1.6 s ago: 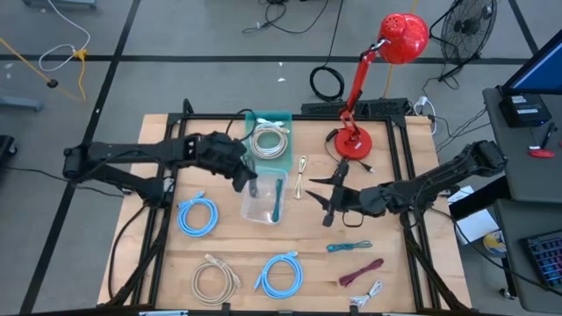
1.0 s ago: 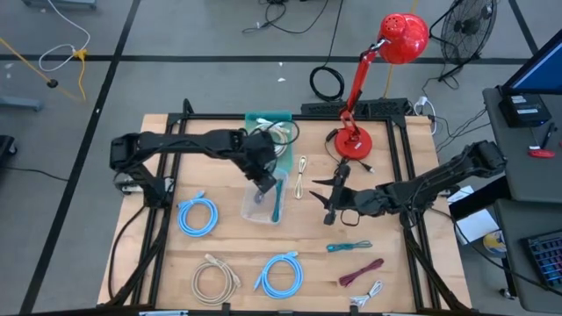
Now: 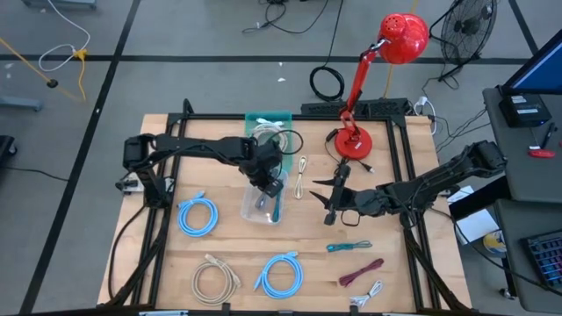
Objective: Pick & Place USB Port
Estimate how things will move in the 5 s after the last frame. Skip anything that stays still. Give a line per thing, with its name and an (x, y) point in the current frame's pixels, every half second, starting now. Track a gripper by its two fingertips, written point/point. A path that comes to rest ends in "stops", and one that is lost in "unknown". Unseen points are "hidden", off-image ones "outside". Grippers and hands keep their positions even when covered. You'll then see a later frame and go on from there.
gray bundled cable: (265, 191) (266, 195) (267, 198) (270, 199) (271, 199) (271, 199) (271, 199) (271, 199) hidden hidden (275, 199)
robot's left gripper: (270, 189)/(270, 189) (269, 195)/(269, 195) (270, 194)/(271, 195) (269, 196)/(272, 199) (262, 198)/(264, 200) (260, 206)/(260, 206) (258, 205)/(258, 205) (260, 211)/(260, 211) (263, 217)/(263, 217) (264, 218)/(264, 218) (274, 213)/(274, 213)

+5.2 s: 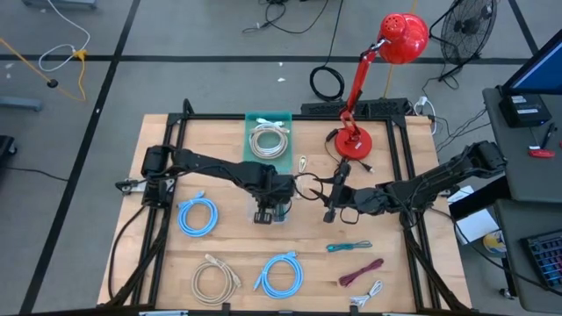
robot's left gripper: (272, 203)/(272, 203) (276, 182)/(276, 182) (244, 173)/(244, 173) (258, 152)/(258, 153) (247, 135)/(247, 135) (246, 138)/(247, 138) (246, 137)/(247, 138) (245, 140)/(246, 141) (244, 141)/(245, 142) (228, 151)/(228, 152) (201, 180)/(202, 181)
robot's right gripper: (310, 187)/(313, 179) (311, 189)/(314, 180) (313, 186)/(316, 178) (315, 174)/(319, 167) (317, 160)/(322, 156) (298, 175)/(301, 169) (301, 167)/(304, 161) (303, 189)/(305, 182) (299, 224)/(300, 217) (290, 229)/(290, 221) (292, 213)/(292, 205)

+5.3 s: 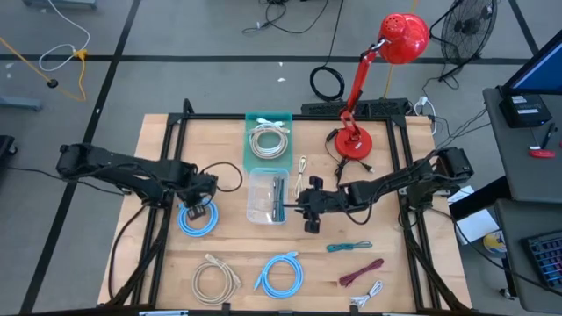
beige coiled cable: (215, 281) (215, 281) (215, 281) (215, 281) (215, 281) (215, 281) (221, 265) (234, 224) (247, 186) (259, 154) (265, 144)
robot's left gripper: (194, 199)/(195, 202) (194, 193)/(199, 202) (205, 217)/(206, 226) (227, 254)/(223, 265) (221, 255)/(217, 267) (222, 260)/(218, 271) (223, 259)/(219, 269) (222, 241)/(222, 244) (235, 154)/(237, 156) (254, 114)/(255, 117) (263, 132)/(264, 134)

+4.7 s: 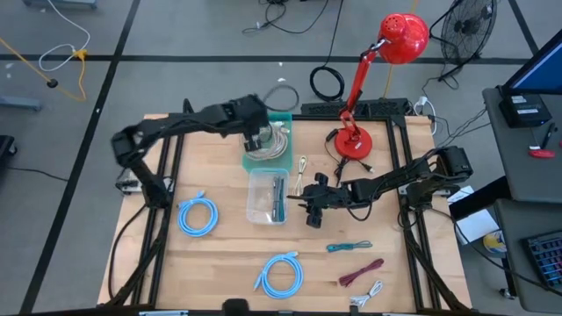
robot's left gripper: (258, 123)/(258, 126) (267, 134)/(267, 136) (269, 138)/(269, 140) (270, 138)/(270, 140) (271, 135)/(271, 144) (274, 121)/(275, 130) (258, 126)/(259, 135) (240, 171)/(240, 182) (229, 196)/(231, 207) (229, 186)/(234, 195) (231, 187)/(236, 195)
robot's right gripper: (298, 204)/(300, 196) (298, 204)/(300, 196) (298, 204)/(299, 196) (298, 204)/(299, 196) (298, 204)/(299, 196) (298, 202)/(300, 195) (298, 202)/(300, 195) (298, 203)/(300, 195) (301, 197)/(304, 191) (326, 191)/(329, 184) (356, 256)/(353, 249)

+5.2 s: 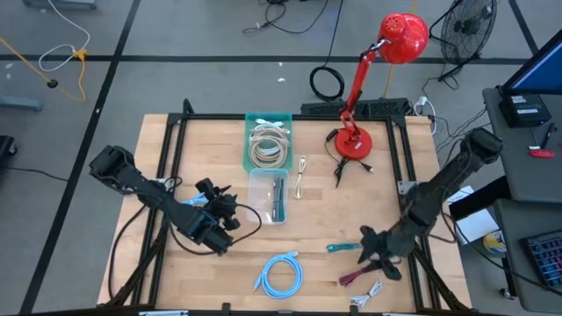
maroon bundled cable: (361, 272) (359, 271) (358, 269) (327, 230) (299, 183) (286, 151) (286, 179) (285, 198) (283, 204) (281, 202) (278, 199)
robot's right gripper: (362, 272)/(359, 264) (363, 275)/(361, 267) (363, 273)/(362, 269) (334, 251)/(333, 251) (300, 178)/(300, 178) (283, 148)/(283, 147) (281, 179)/(280, 179) (291, 197)/(290, 197) (283, 196)/(282, 196) (276, 194)/(276, 194) (278, 196)/(278, 196)

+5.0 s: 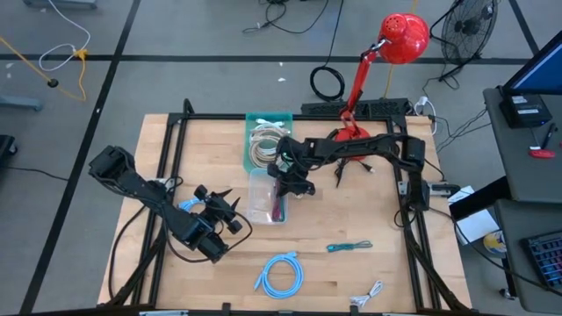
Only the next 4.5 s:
maroon bundled cable: (278, 199) (278, 199) (278, 199) (270, 200) (262, 200) stops
robot's left gripper: (232, 190)/(240, 197) (232, 190)/(240, 197) (232, 190)/(240, 197) (232, 190)/(240, 197) (232, 190)/(240, 197) (232, 190)/(240, 198) (232, 188)/(240, 196) (257, 183)/(257, 184) (256, 190)/(256, 190) (256, 197)/(256, 197)
robot's right gripper: (278, 196)/(278, 196) (278, 196)/(277, 195) (279, 196)/(277, 195) (280, 197)/(276, 194) (278, 197)/(273, 194) (259, 193)/(259, 193) (263, 196)/(263, 196) (298, 203)/(298, 203) (329, 195)/(329, 195) (323, 193)/(323, 193)

